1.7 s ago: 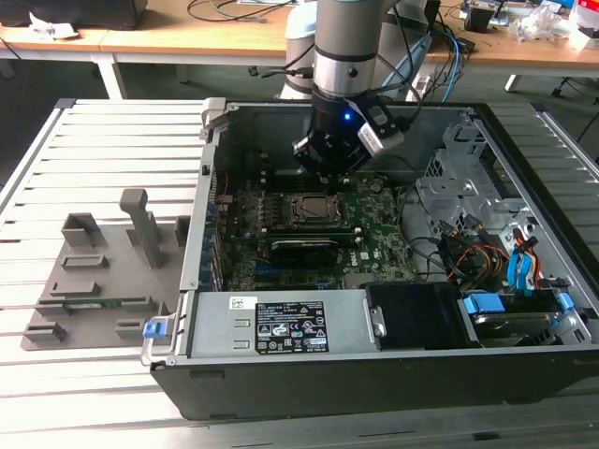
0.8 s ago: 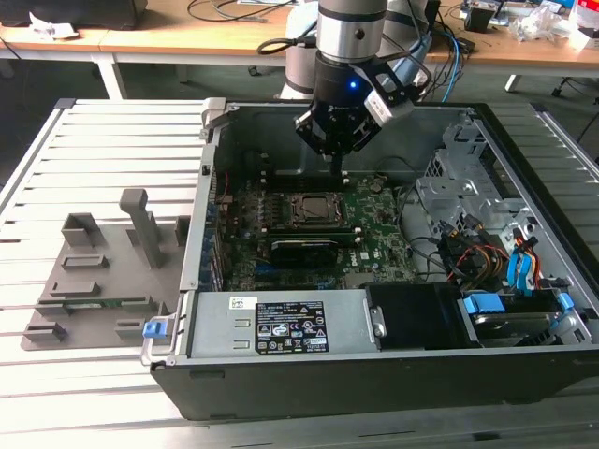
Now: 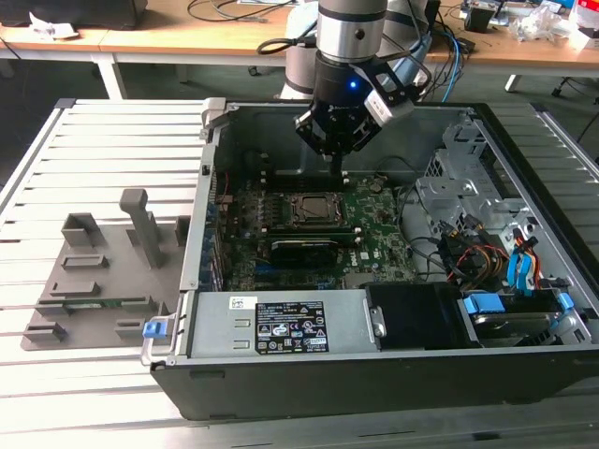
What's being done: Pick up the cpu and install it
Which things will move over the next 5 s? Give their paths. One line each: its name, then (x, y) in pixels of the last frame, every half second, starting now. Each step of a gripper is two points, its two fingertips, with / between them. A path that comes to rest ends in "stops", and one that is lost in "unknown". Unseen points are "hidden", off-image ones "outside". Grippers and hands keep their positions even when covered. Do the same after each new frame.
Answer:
gripper: (334, 173)/(334, 173) (336, 183)/(336, 183) (339, 200)/(339, 200) (330, 196)/(329, 197) (323, 201)/(323, 201) (320, 209)/(319, 209) (312, 211)/(311, 211) (305, 218)/(305, 218) (294, 221)/(294, 221) (281, 223)/(281, 223) (282, 218)/(282, 218)

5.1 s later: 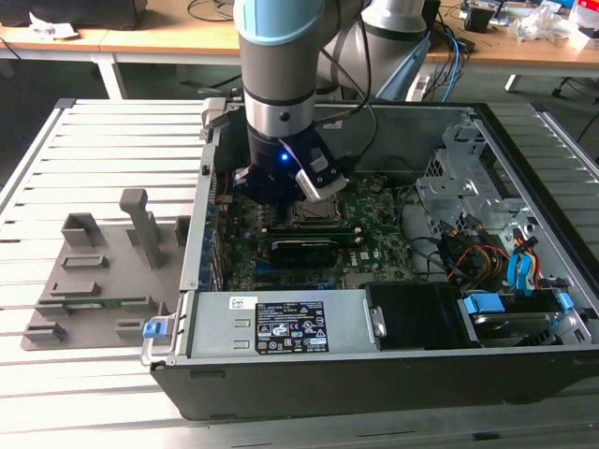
gripper: (283, 216)/(282, 217) (286, 207)/(286, 207) (301, 205)/(300, 205) (313, 205)/(313, 205) (312, 212)/(312, 212) (310, 217)/(310, 217) (300, 225)/(300, 225) (296, 231)/(296, 231) (292, 229)/(291, 230) (289, 227)/(288, 227) (293, 220)/(293, 220)

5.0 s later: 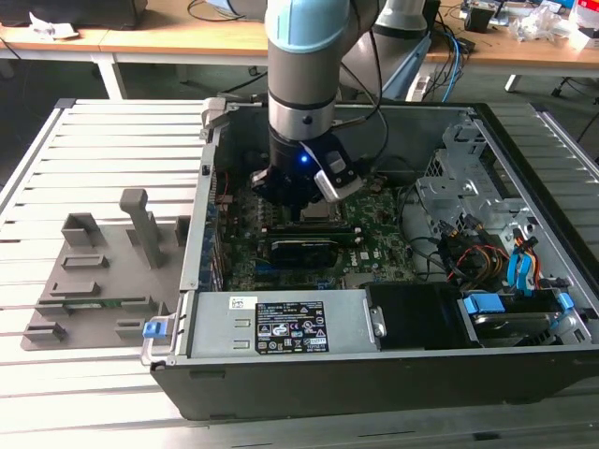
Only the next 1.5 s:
gripper: (293, 220)/(293, 220) (304, 213)/(303, 213) (305, 199)/(305, 199) (306, 189)/(305, 189)

